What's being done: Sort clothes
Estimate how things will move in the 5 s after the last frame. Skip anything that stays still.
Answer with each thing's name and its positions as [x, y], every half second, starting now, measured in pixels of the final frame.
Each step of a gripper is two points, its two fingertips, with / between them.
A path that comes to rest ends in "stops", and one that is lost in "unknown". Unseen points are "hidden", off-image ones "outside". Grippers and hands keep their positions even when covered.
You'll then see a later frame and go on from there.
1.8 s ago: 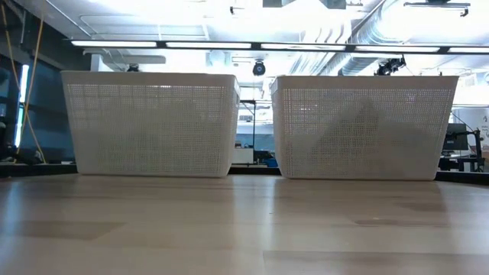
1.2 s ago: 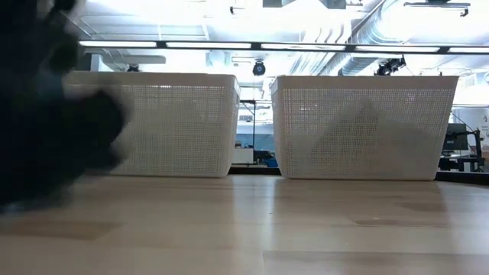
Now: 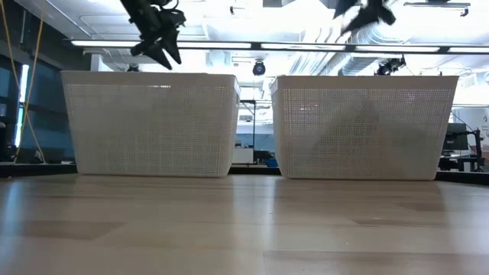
white mesh basket: [151, 124] [151, 124] [128, 108] [110, 96] [120, 105] [129, 113] [128, 117] stops
white mesh basket: [361, 127] [361, 127] [374, 118] [382, 112] [374, 117] [365, 121] [362, 123] stops
robot's left gripper: [173, 66]/[181, 61] [141, 92]/[149, 88] [130, 78]/[135, 73] outside [114, 22]/[114, 22] [133, 57]/[133, 57] [92, 59]/[92, 59] [113, 2]/[113, 2] outside outside outside
robot's right gripper: [331, 21]/[341, 31] [351, 96]/[363, 100] [362, 75]/[372, 86] outside [376, 76]/[377, 85] [353, 37]/[356, 49] outside/[372, 7] outside outside [391, 37]/[391, 37] [379, 72]/[379, 72]

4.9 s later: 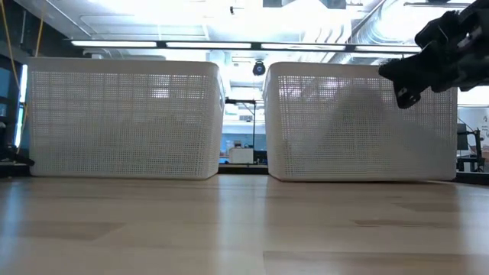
robot's left gripper: outside outside [128, 4]/[128, 4] outside outside outside [110, 3]/[110, 3] [108, 20]/[108, 20] outside [110, 54]/[110, 54] [109, 54]/[109, 54]
robot's right gripper: [379, 70]/[379, 70] [391, 66]/[391, 66] [396, 56]/[396, 56] stops

